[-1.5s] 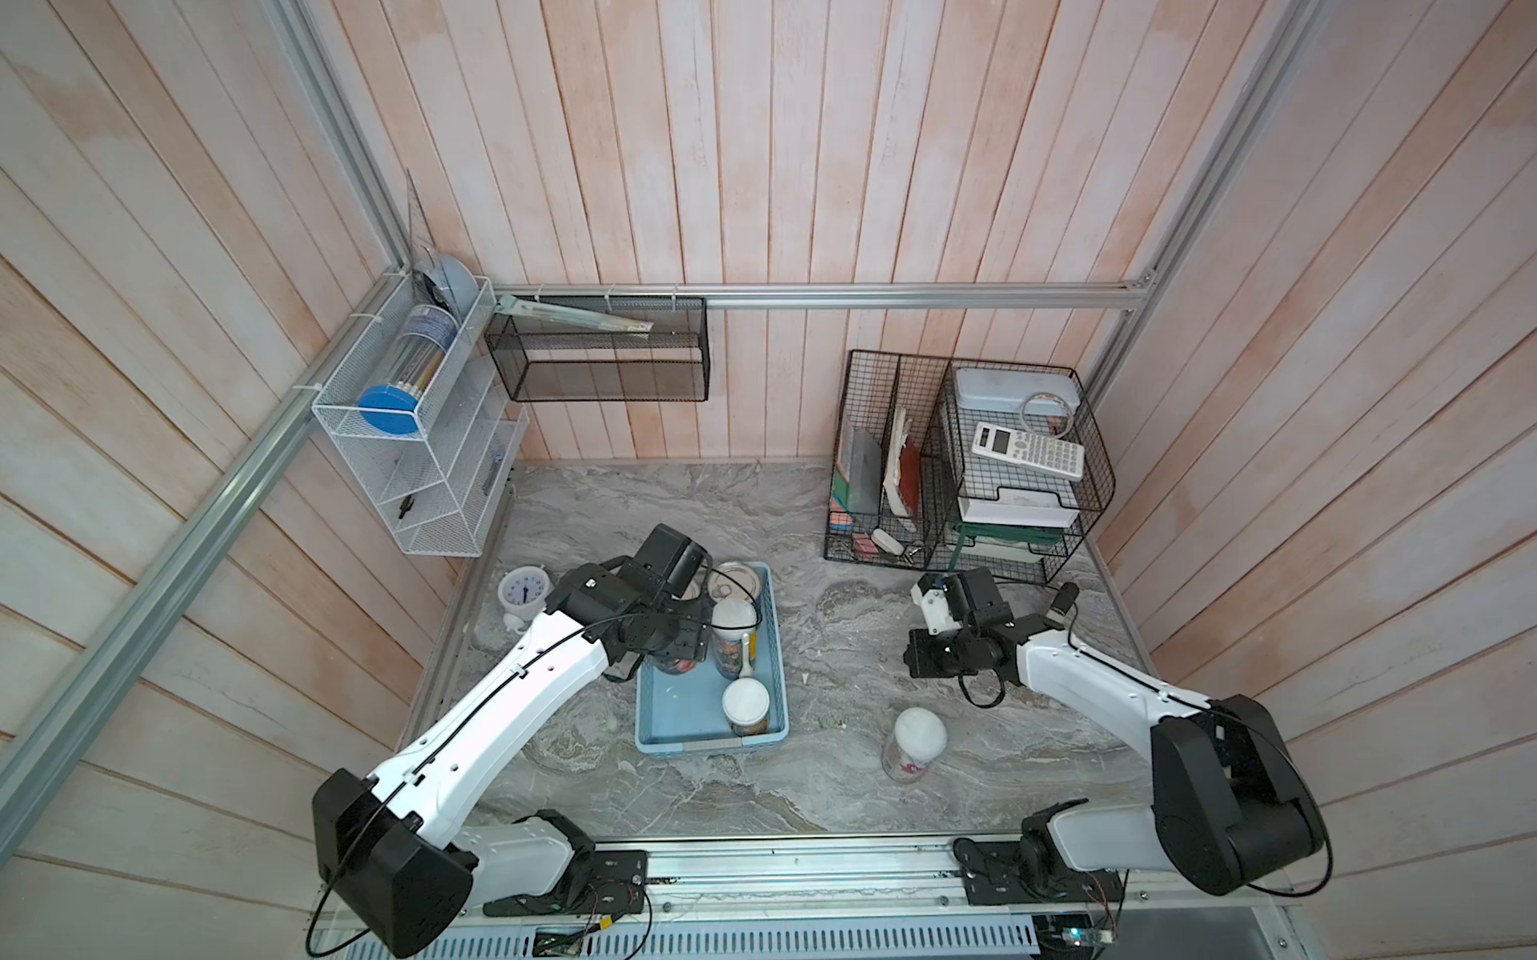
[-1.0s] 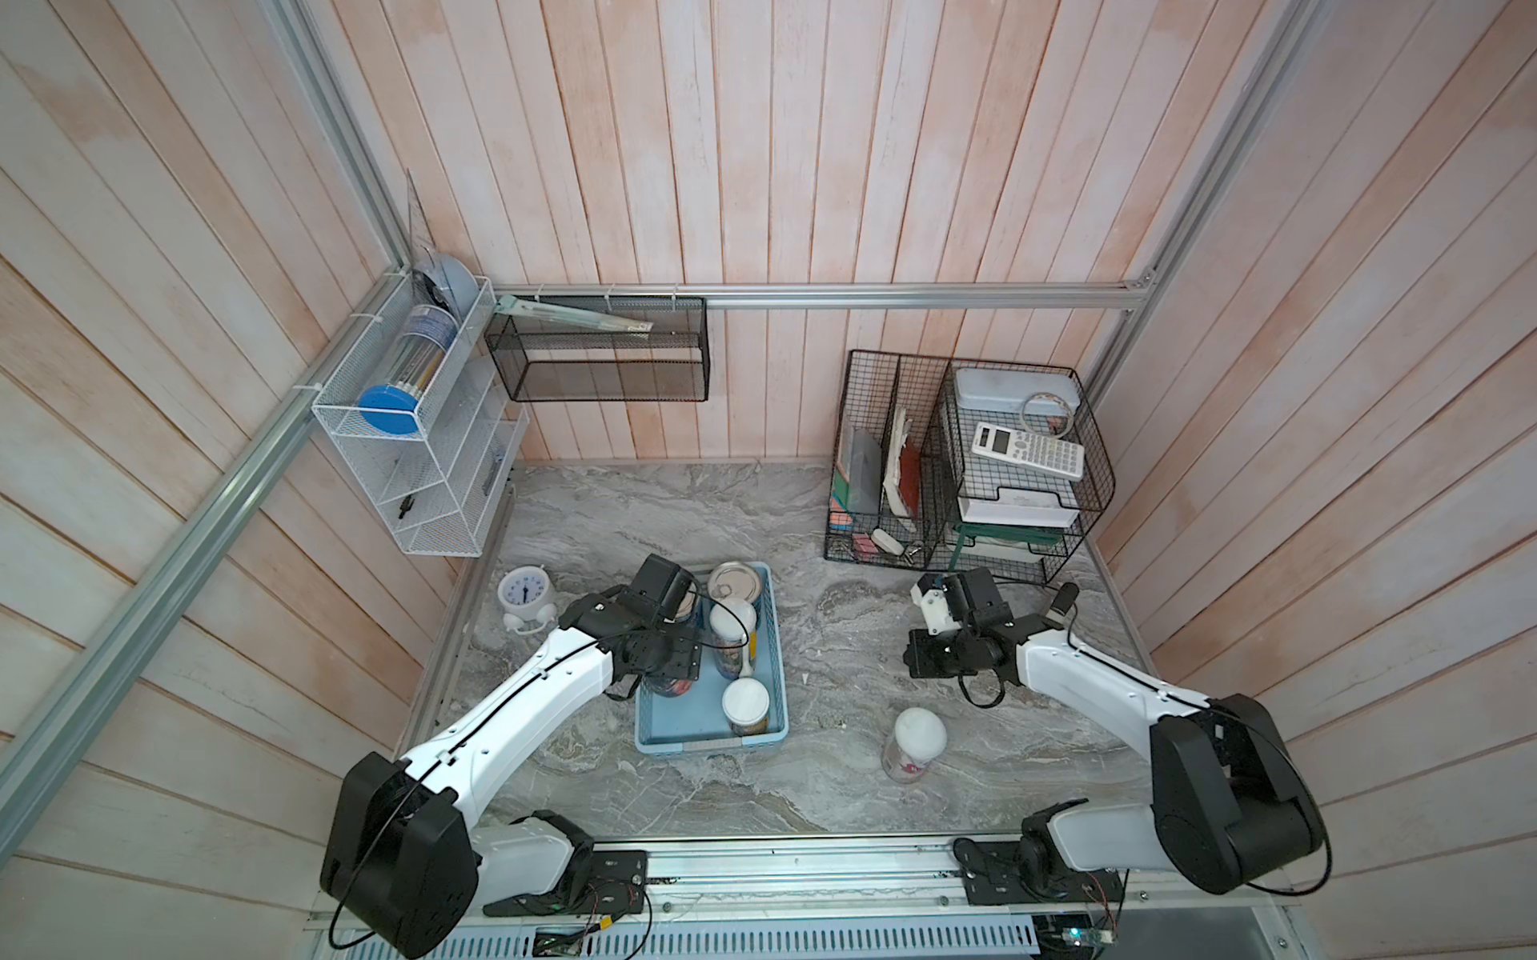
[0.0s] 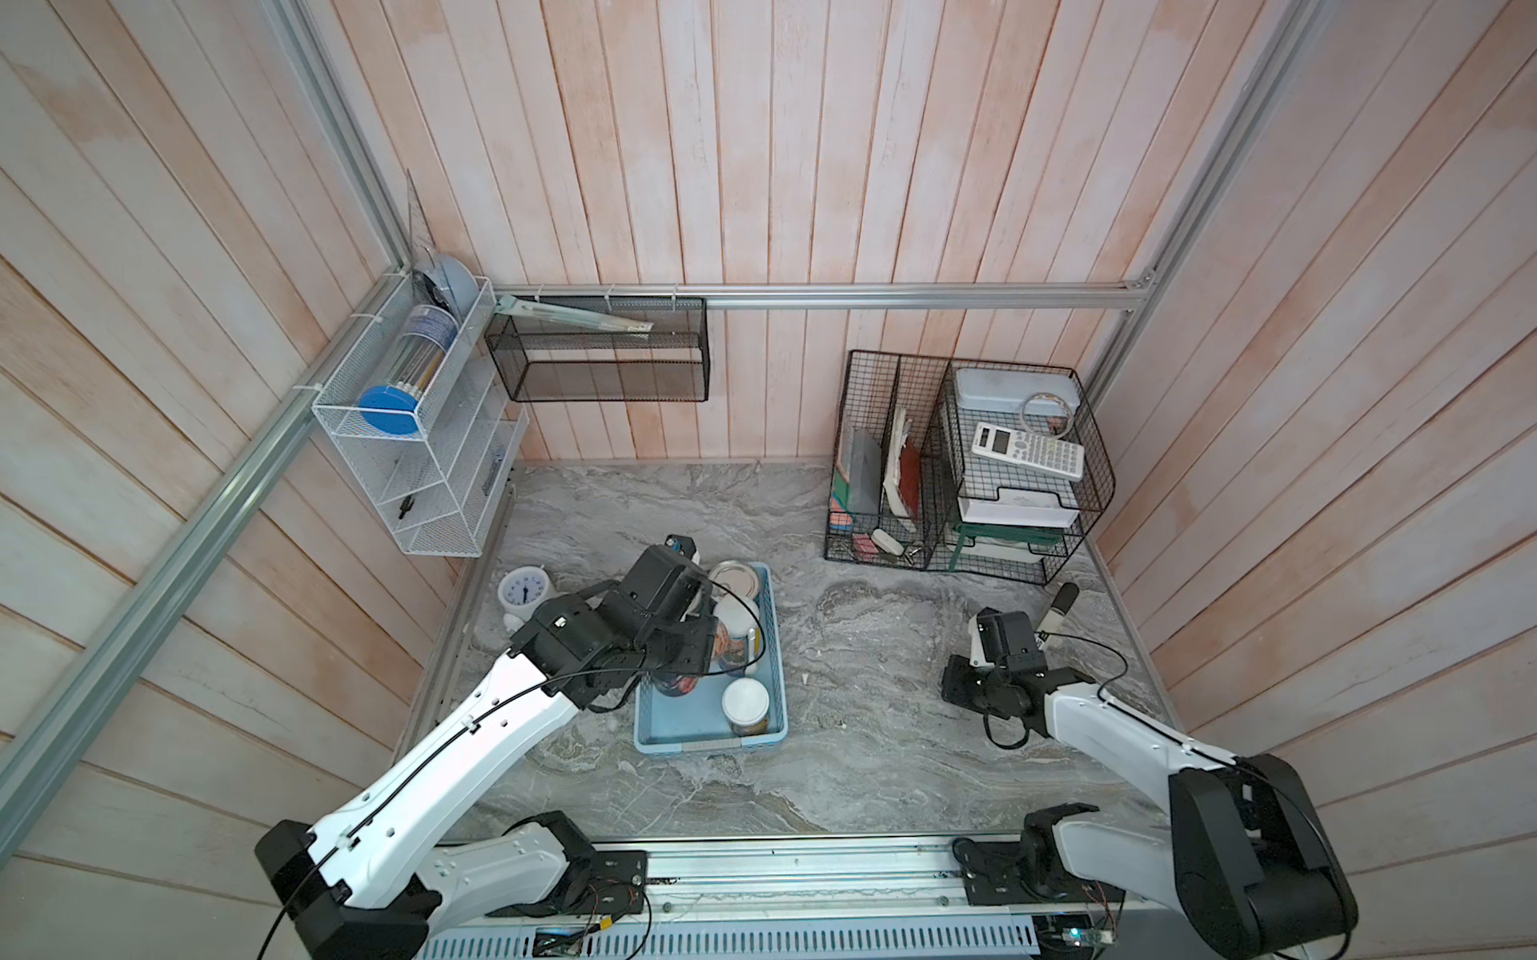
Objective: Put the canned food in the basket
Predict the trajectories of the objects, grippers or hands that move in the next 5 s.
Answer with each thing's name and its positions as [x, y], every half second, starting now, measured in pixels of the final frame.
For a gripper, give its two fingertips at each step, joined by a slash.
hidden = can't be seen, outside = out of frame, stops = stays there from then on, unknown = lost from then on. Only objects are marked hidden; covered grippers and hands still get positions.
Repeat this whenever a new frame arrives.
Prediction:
pink can with white lid: hidden hidden hidden hidden hidden [680, 701] [684, 700] [703, 698] [720, 695] [733, 688] [746, 677]
dark red can with metal top: [675, 670] hidden hidden hidden hidden hidden [676, 659] [683, 656] [691, 653] [699, 651] [708, 647]
tall yellow can with white lid: [733, 636] [733, 636] [733, 636] [733, 636] [733, 636] [733, 636] [734, 634] [740, 626] [745, 618] [746, 610] [747, 601]
small can with white lid: [747, 706] [747, 706] [747, 706] [747, 706] [747, 706] [747, 706] [750, 703] [764, 693] [777, 681] [785, 668] [793, 652]
robot's left gripper: [677, 593]/[745, 601] [855, 665]/[911, 712] [900, 689]/[949, 745] [896, 710]/[942, 765] [879, 698]/[914, 734] [694, 599]/[740, 614] [677, 635]/[722, 646] [663, 632]/[709, 642] [651, 669]/[696, 679] [652, 690]/[696, 701] [641, 682]/[706, 697]
robot's right gripper: [931, 674]/[933, 674] [964, 696]/[969, 698] [969, 687]/[976, 690] [962, 684]/[970, 688] [959, 683]/[967, 686] [954, 682]/[961, 685] [950, 686]/[957, 689] [945, 683]/[952, 685] [939, 681]/[947, 684] [921, 676]/[928, 678] [896, 672]/[904, 673]

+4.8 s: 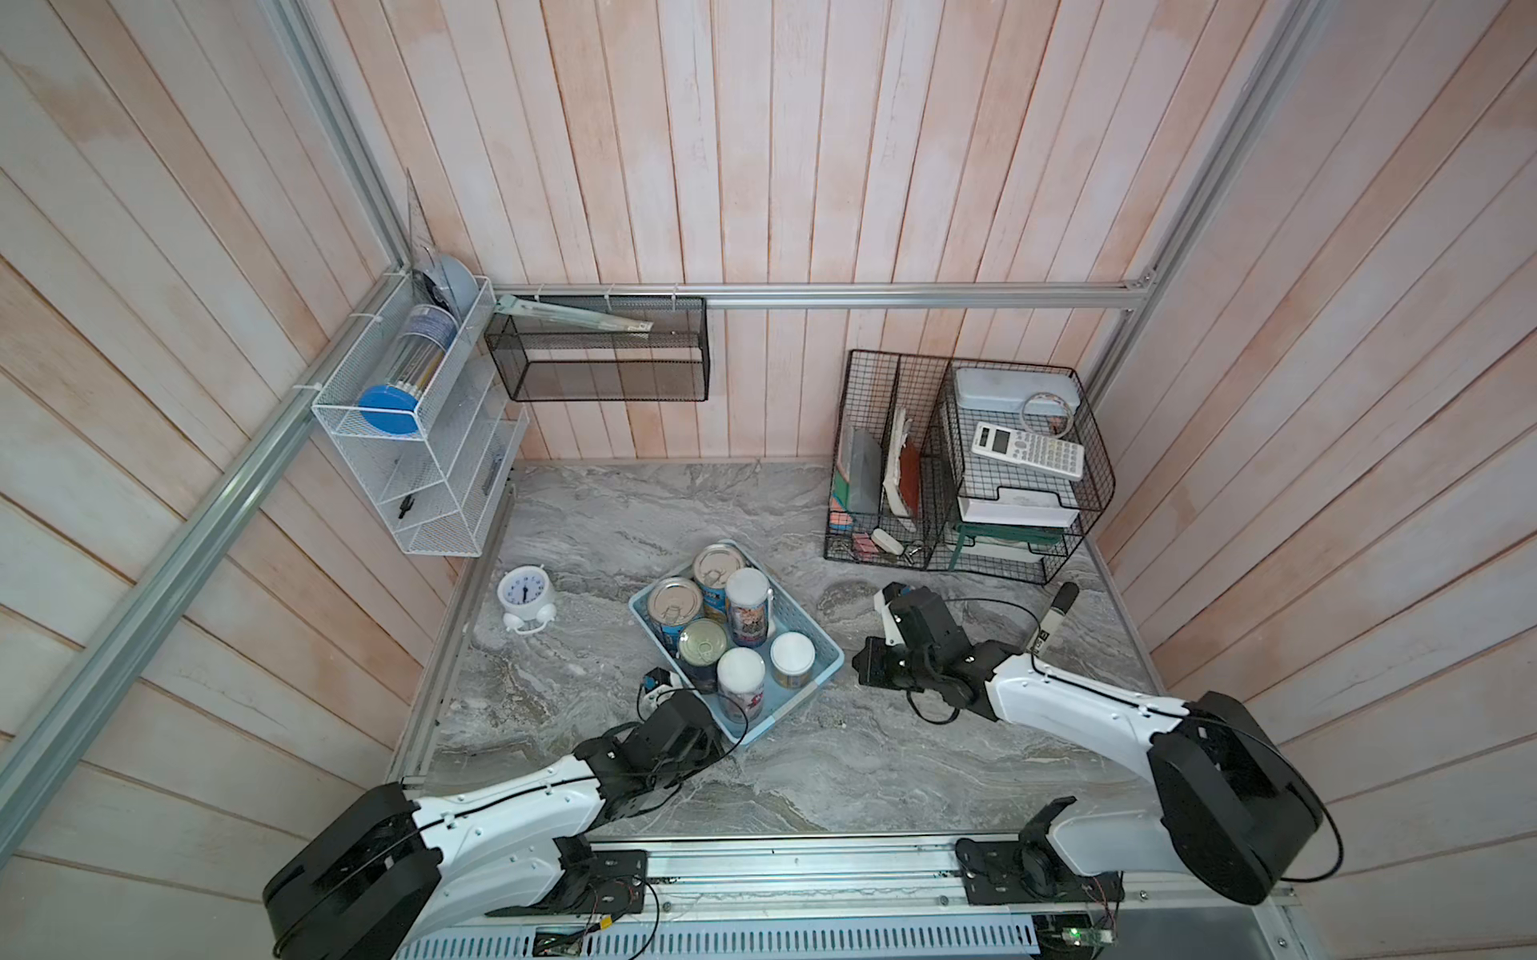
light blue plastic basket: [735, 648] [739, 637] [743, 626] [747, 617] [747, 617] [737, 613] [731, 609] stops
pink can with white lid: [740, 684] [756, 668] [772, 651] [785, 638] [785, 638] [781, 633] [776, 625] [771, 617] stops
dark red can with metal top: [704, 650] [716, 642] [728, 633] [737, 626] [737, 626] [732, 624] [727, 622] stops
tall yellow can with white lid: [747, 605] [748, 595] [749, 584] [749, 576] [749, 576] [736, 570] [725, 567] [716, 565] stops
small can with white lid: [790, 660] [796, 640] [802, 621] [807, 605] [807, 605] [795, 593] [785, 585] [776, 578] stops
wide can with pull-tab top: [718, 574] [713, 571] [708, 568] [704, 566] [704, 566] [688, 568] [677, 570] [668, 571] stops
robot's left gripper: [641, 687]/[705, 703] [612, 615]/[684, 607] [627, 702]/[628, 701] [659, 743]/[660, 742] [705, 741]/[706, 741] [768, 709]/[769, 709] [795, 695]/[796, 695] [753, 683]/[754, 683] [632, 635]/[633, 635] [605, 624]/[624, 612] [557, 627]/[599, 590]
robot's right gripper: [902, 672]/[910, 673] [883, 664]/[890, 664] [840, 653]/[842, 654] [838, 656]/[839, 656] [844, 657]/[846, 657] [843, 684]/[845, 684] [840, 641]/[842, 642] [828, 614]/[830, 614] [809, 586]/[812, 587] [804, 582]/[812, 583] [820, 577]/[845, 577]

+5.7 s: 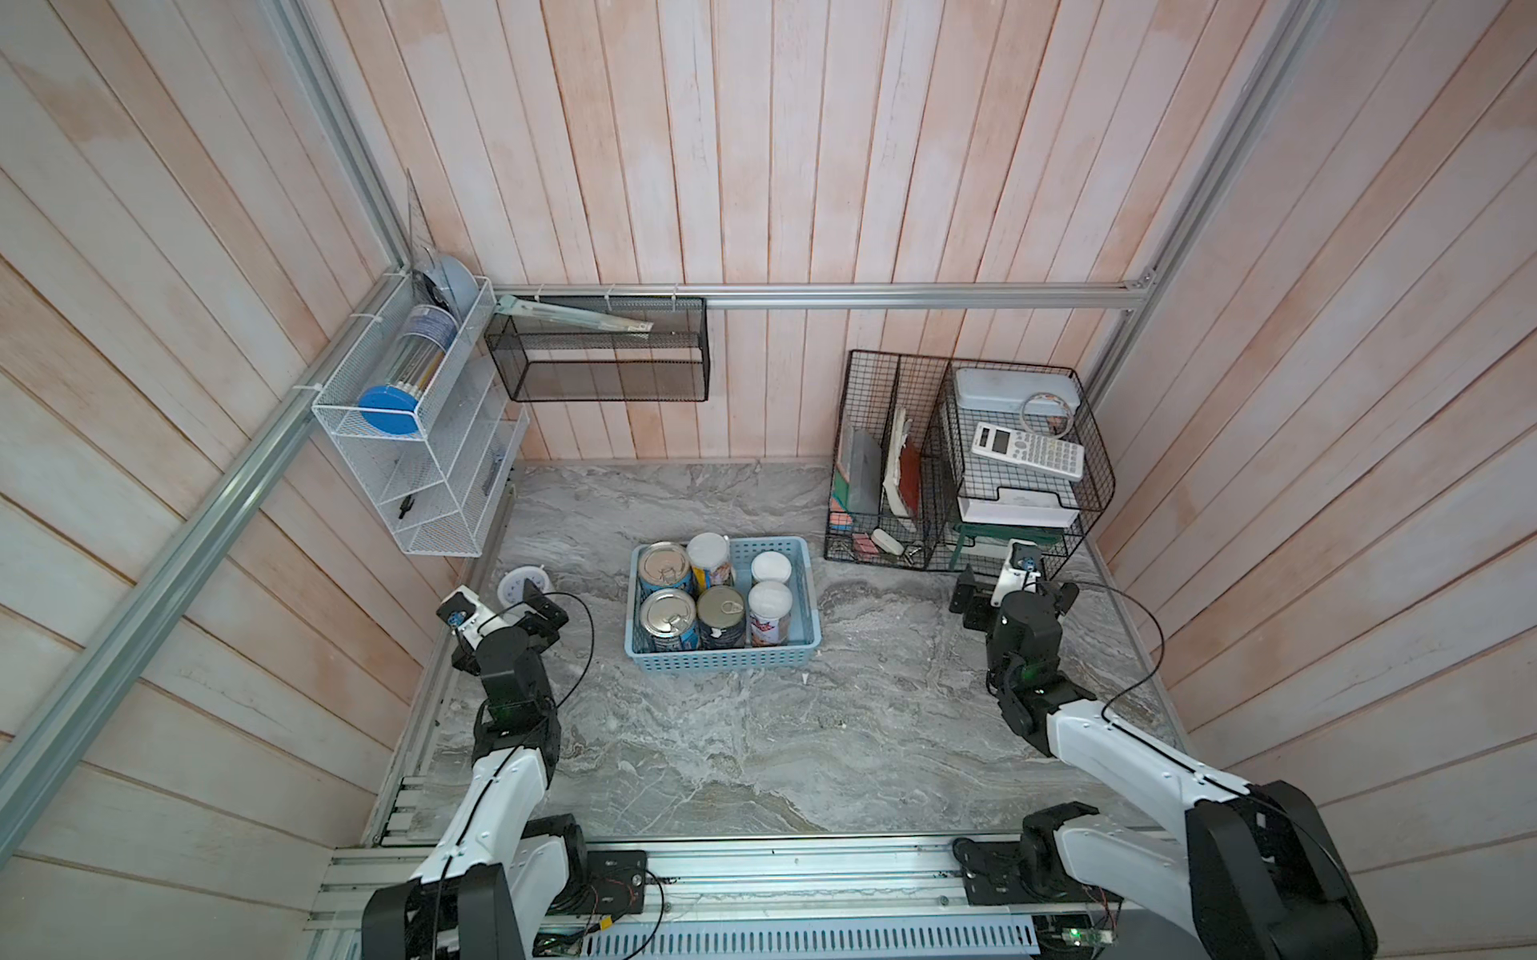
robot's left gripper: [476, 623]/[529, 582] [487, 619]/[543, 587] [507, 607]/[563, 582] [527, 598]/[585, 578] stops
robot's right gripper: [968, 567]/[1032, 577] [991, 594]/[1053, 606] [990, 584]/[1052, 593] [992, 584]/[1053, 595] [1003, 583]/[1063, 599] [1003, 580]/[1063, 596] [1002, 577]/[1062, 593] [1002, 577]/[1062, 593] [976, 582]/[1035, 585] stops

